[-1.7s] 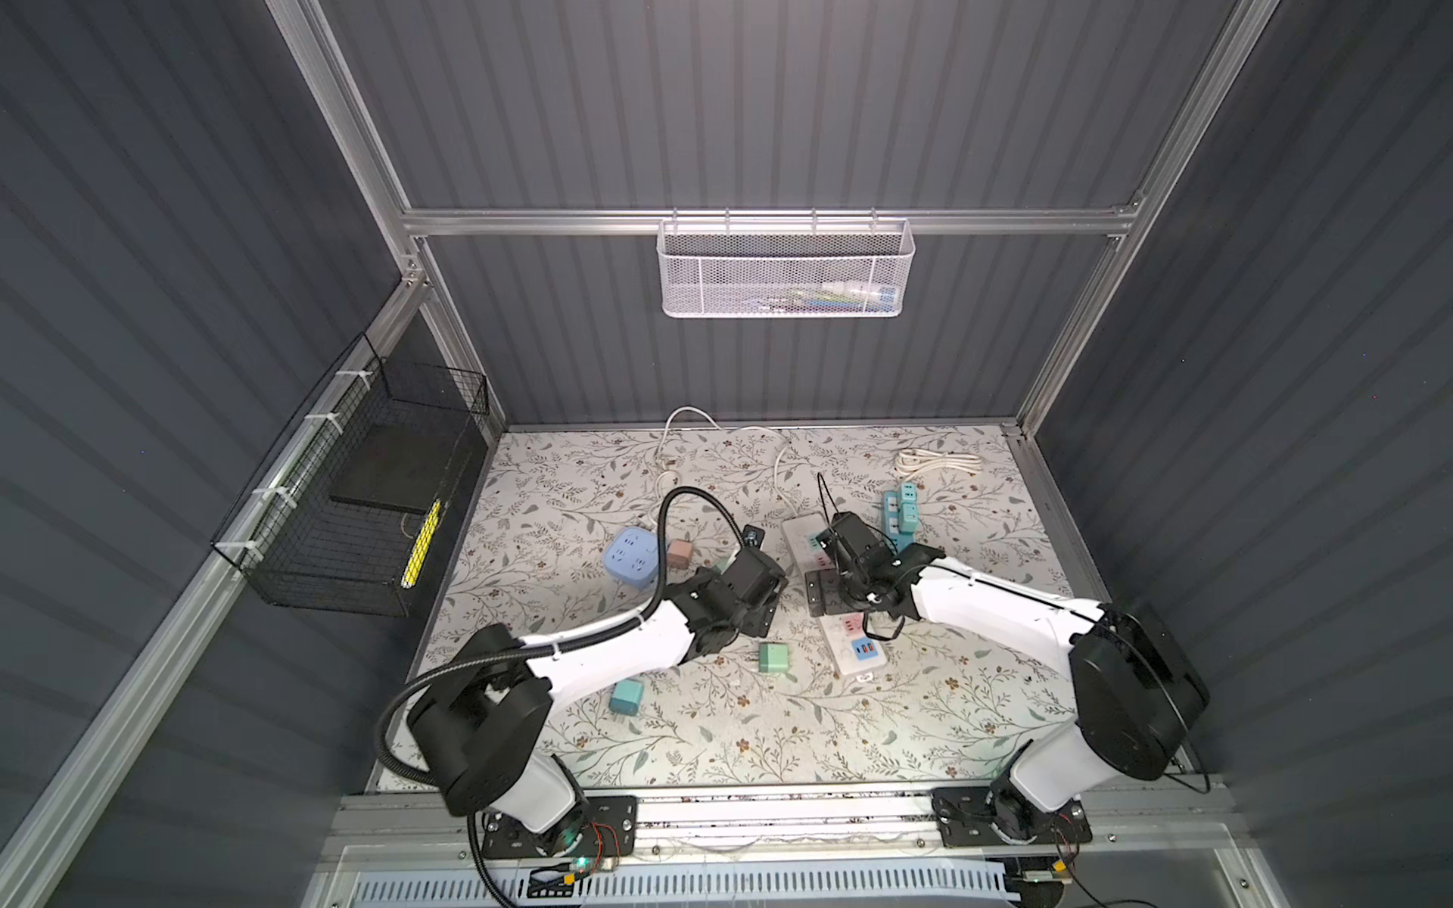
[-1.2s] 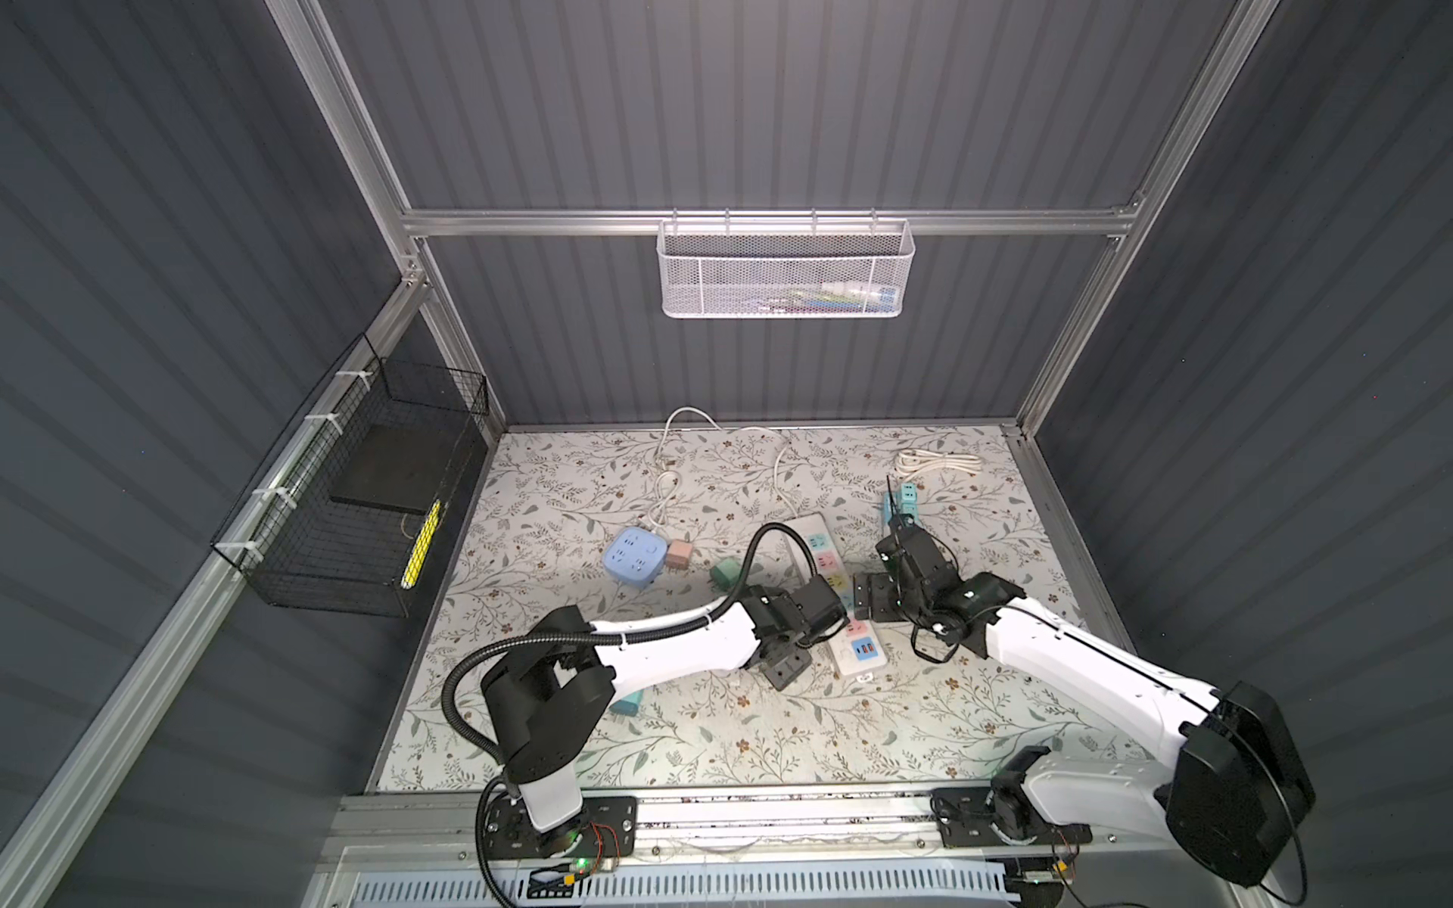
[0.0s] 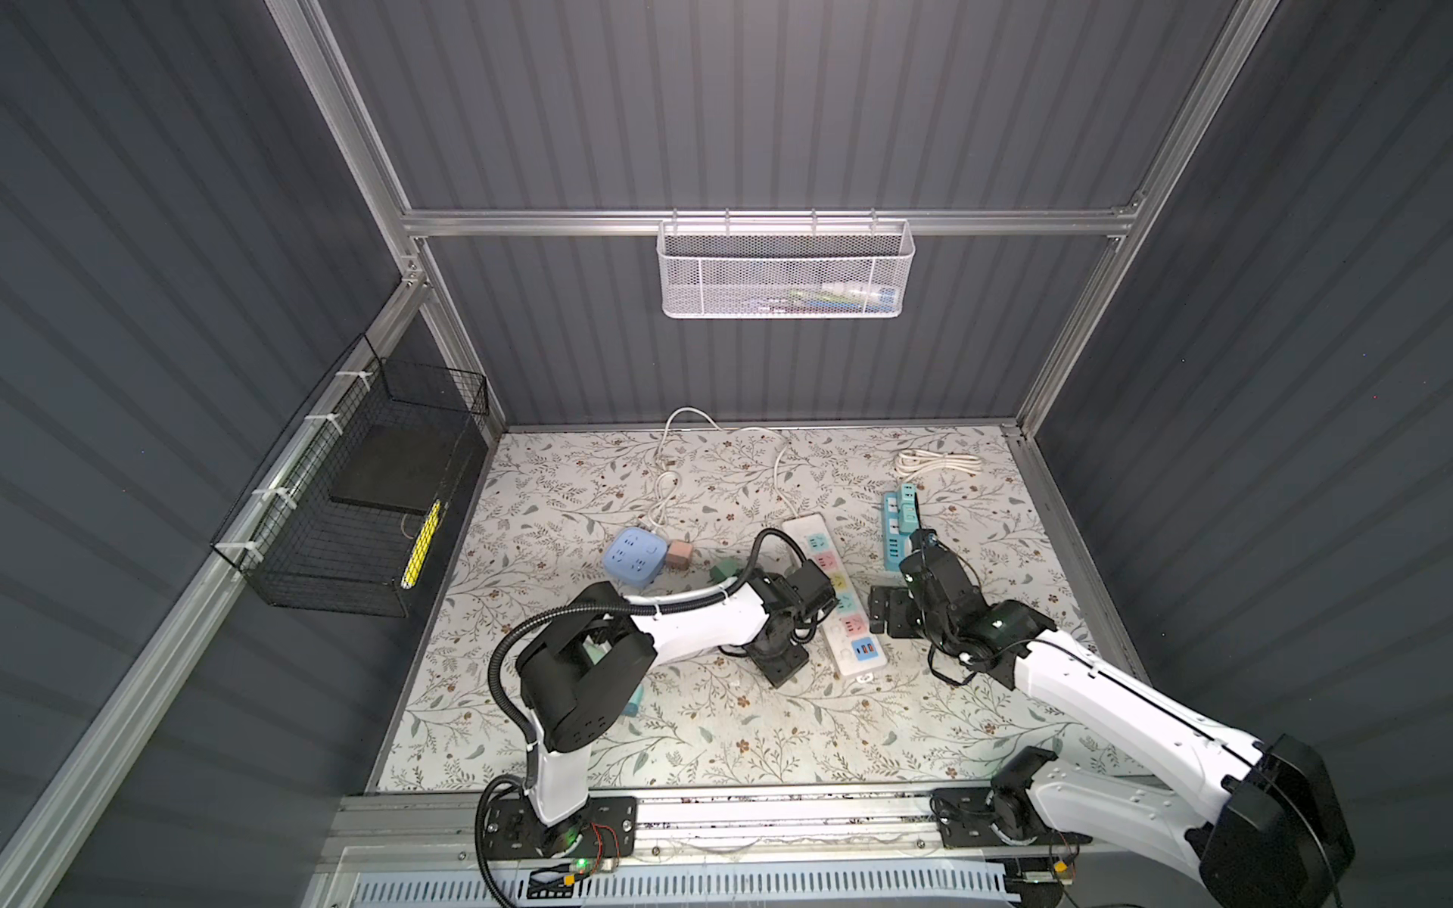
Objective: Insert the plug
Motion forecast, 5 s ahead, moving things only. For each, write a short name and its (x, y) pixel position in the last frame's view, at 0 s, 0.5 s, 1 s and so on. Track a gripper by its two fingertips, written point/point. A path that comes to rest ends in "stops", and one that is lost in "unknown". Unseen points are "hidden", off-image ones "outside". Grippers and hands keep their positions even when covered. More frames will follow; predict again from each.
green plug adapter: hidden hidden hidden hidden (833, 597) (834, 590) (835, 563) hidden hidden hidden hidden
left gripper: (767, 647)/(788, 665) (781, 636)/(798, 651) (795, 623)/(809, 637) (810, 605)/(824, 618) (822, 590)/(835, 604) (806, 580)/(828, 591) (741, 536)/(798, 536) (736, 524)/(792, 529) (726, 520)/(782, 524) stops
right gripper: (872, 631)/(872, 590) (874, 631)/(873, 590) (873, 629)/(870, 589) (855, 622)/(850, 583) (839, 613)/(833, 580) (835, 600)/(832, 580) (833, 571)/(827, 553) (822, 556)/(817, 538) (819, 547)/(814, 528) stops

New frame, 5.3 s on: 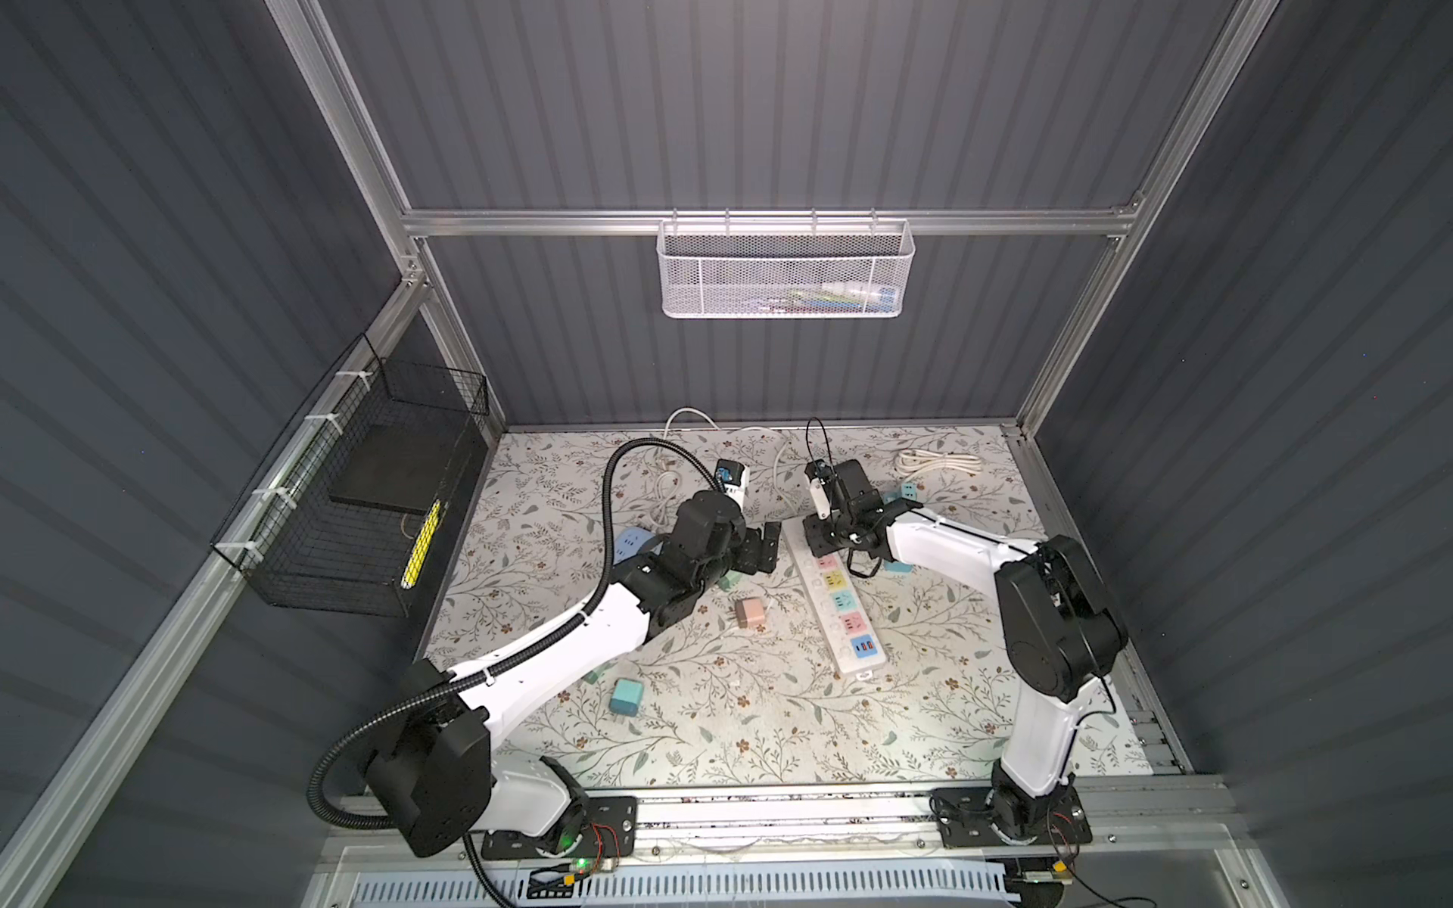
left gripper: (724, 520)/(781, 524) (724, 520)/(781, 524) (725, 521)/(781, 525) (727, 523)/(782, 528) (729, 524)/(783, 529) (734, 524)/(785, 531) (742, 540)/(785, 551) (741, 577)/(779, 593) (739, 605)/(775, 625) stops
right gripper: (815, 543)/(810, 524) (812, 541)/(808, 523) (811, 543)/(806, 521) (819, 540)/(812, 510) (828, 532)/(821, 498) (832, 540)/(826, 505) (842, 557)/(837, 520) (849, 581)/(841, 544) stops

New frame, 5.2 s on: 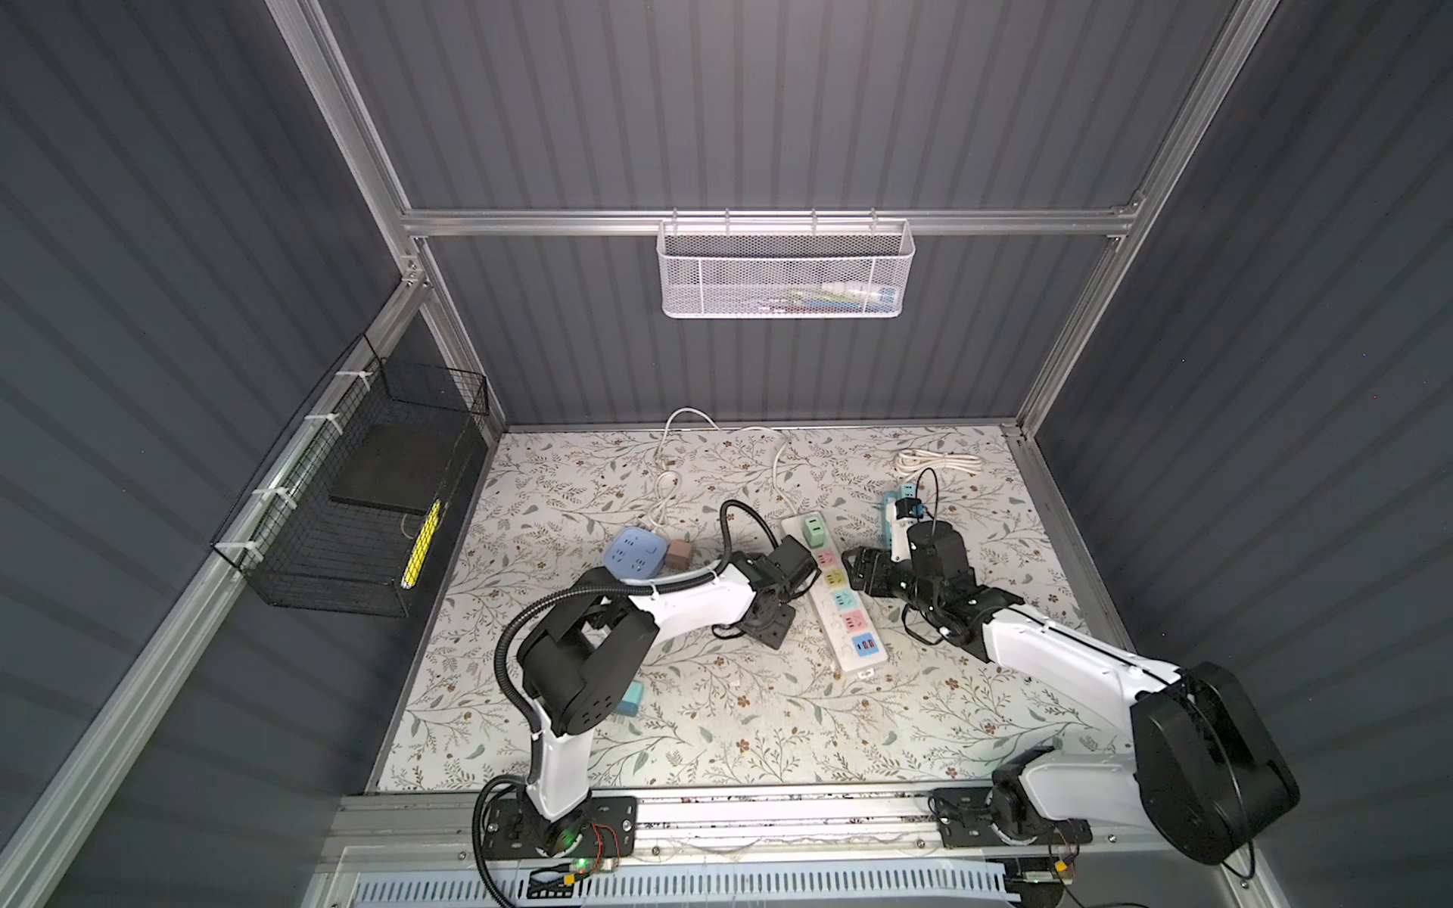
pink plug adapter: hidden hidden hidden hidden (815, 581) (814, 580) (817, 572) (841, 562) (835, 557) stops
left gripper: (747, 608)/(767, 622) (747, 606)/(767, 620) (765, 592)/(783, 606) (786, 581)/(801, 595) (801, 575)/(815, 589) (798, 571)/(818, 588) (751, 560)/(800, 587) (683, 566)/(749, 576) (664, 572)/(737, 580) stops
right gripper: (854, 588)/(845, 552) (854, 588)/(845, 552) (849, 588)/(840, 552) (830, 598)/(821, 563) (819, 599)/(813, 569) (814, 589)/(811, 571) (817, 581)/(812, 565) (841, 571)/(835, 553) (835, 566)/(830, 548) stops

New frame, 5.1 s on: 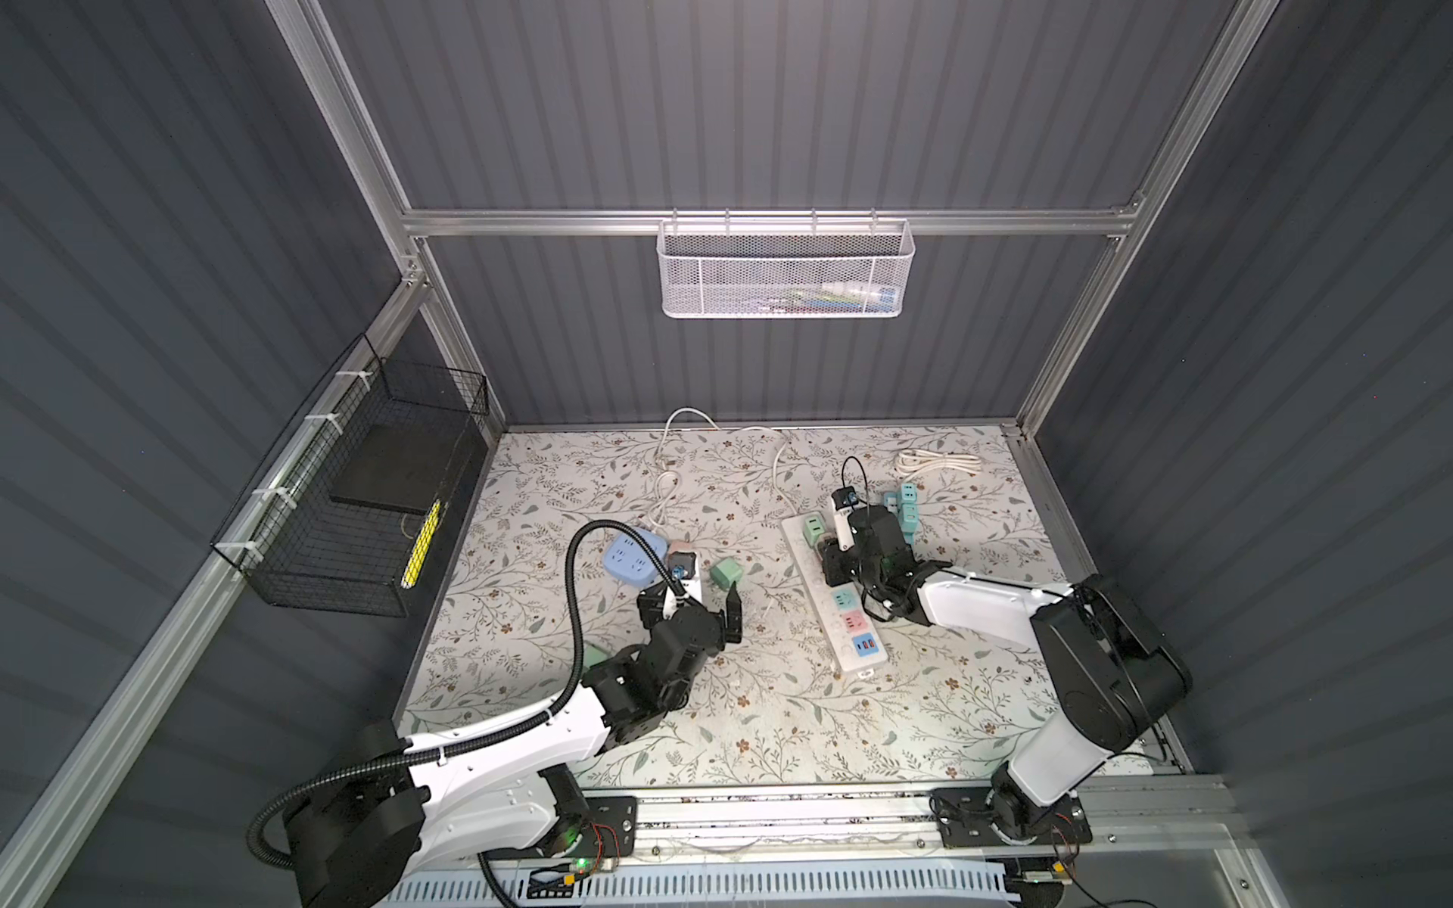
left gripper: (658, 577)/(736, 581) (656, 579)/(733, 583) (648, 581)/(728, 588) (645, 581)/(726, 588) (650, 579)/(729, 586) (669, 567)/(739, 576) (694, 528)/(752, 537) (710, 551)/(756, 563) (722, 567)/(758, 581) (728, 573)/(756, 587) (732, 574)/(752, 586)
right gripper: (826, 563)/(820, 545) (820, 563)/(815, 545) (818, 557)/(813, 535) (819, 548)/(813, 515) (829, 553)/(825, 519) (832, 567)/(827, 533) (841, 592)/(834, 556) stops

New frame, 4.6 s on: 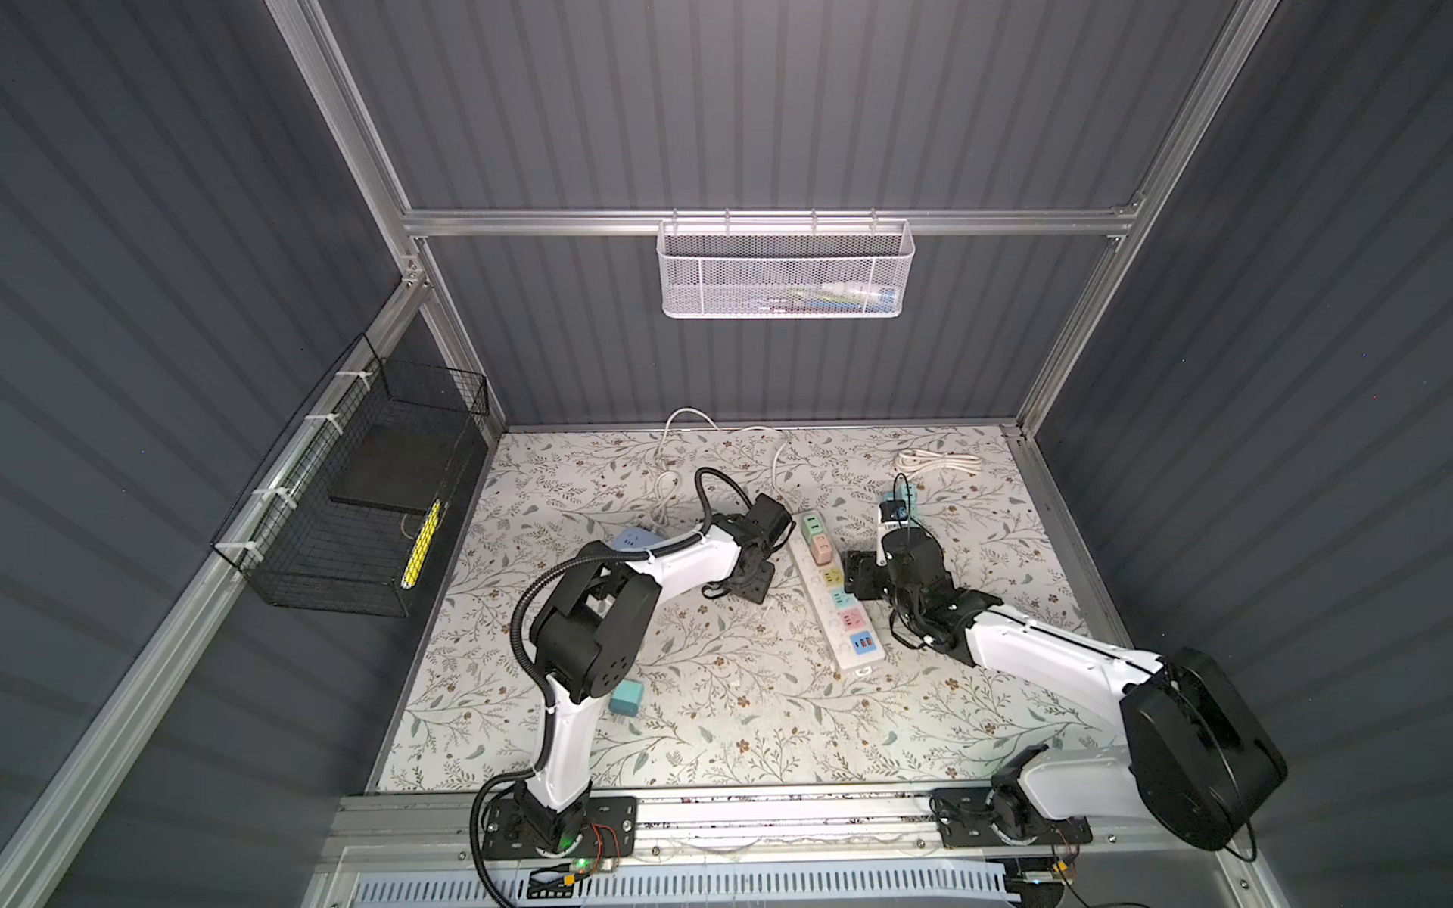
left gripper: (729, 574)/(756, 588) (733, 574)/(751, 586) (755, 569)/(772, 581) (788, 558)/(804, 572) (802, 565)/(816, 579) (804, 565)/(817, 579) (791, 560)/(816, 584) (736, 555)/(787, 584) (676, 563)/(744, 572) (659, 569)/(730, 573) (645, 574)/(720, 574)
right gripper: (851, 590)/(845, 554) (849, 592)/(842, 556) (849, 589)/(838, 552) (849, 583)/(833, 547) (829, 589)/(817, 558) (818, 587)/(810, 564) (814, 578)/(810, 563) (821, 572)/(816, 556) (835, 570)/(831, 554) (840, 578)/(836, 559) (843, 583)/(839, 562)

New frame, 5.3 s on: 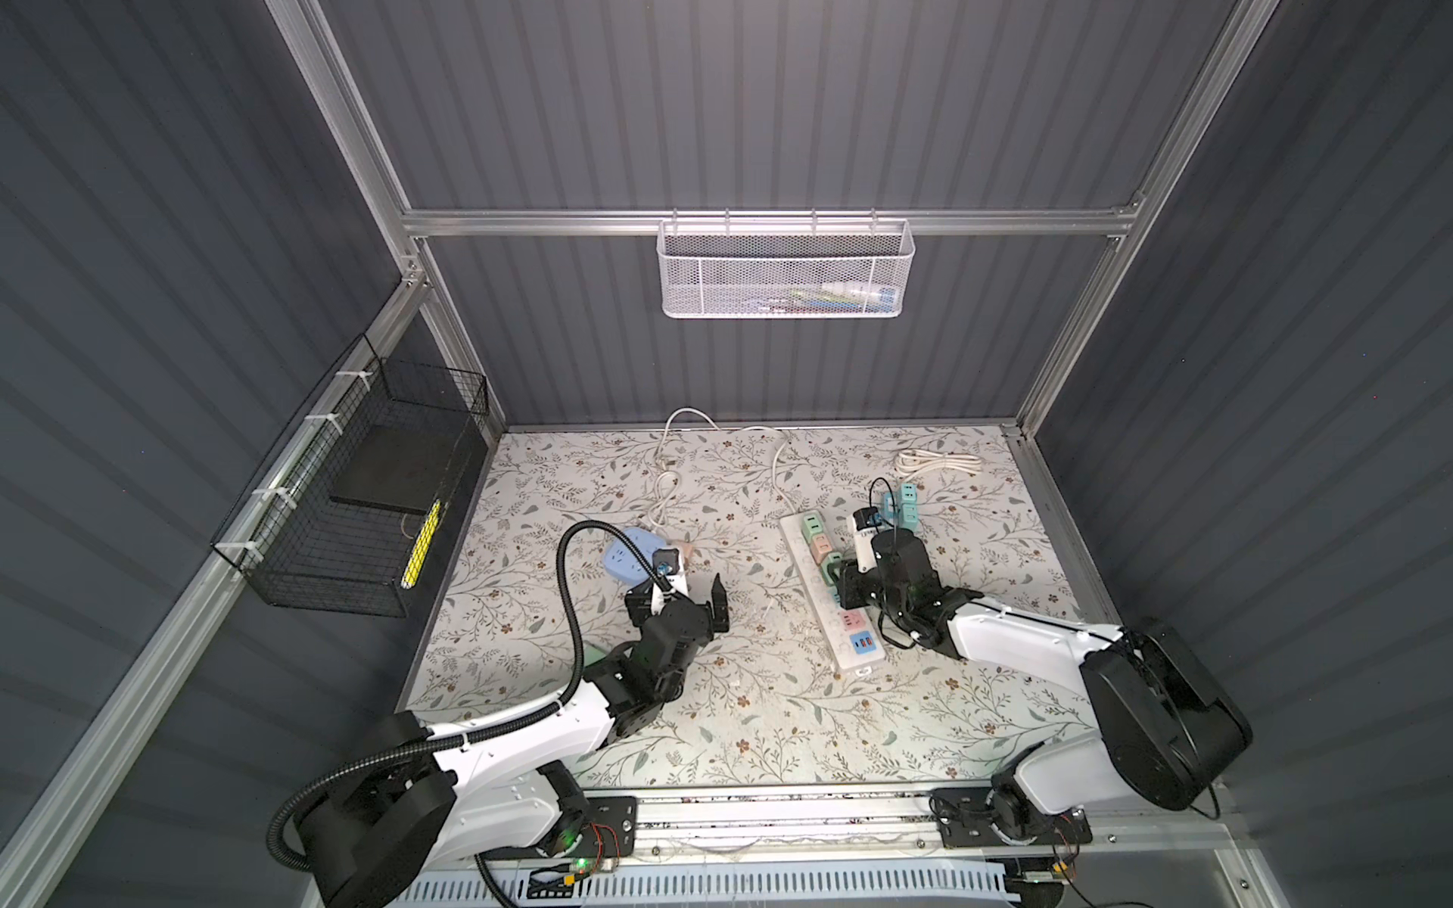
left gripper: (645, 574)/(720, 574) (643, 572)/(720, 572) (640, 570)/(717, 570) (633, 576)/(712, 574) (626, 580)/(707, 578) (624, 579)/(706, 575) (638, 562)/(715, 561) (656, 542)/(726, 545) (679, 522)/(734, 529) (681, 550)/(719, 559) (679, 554)/(715, 563)

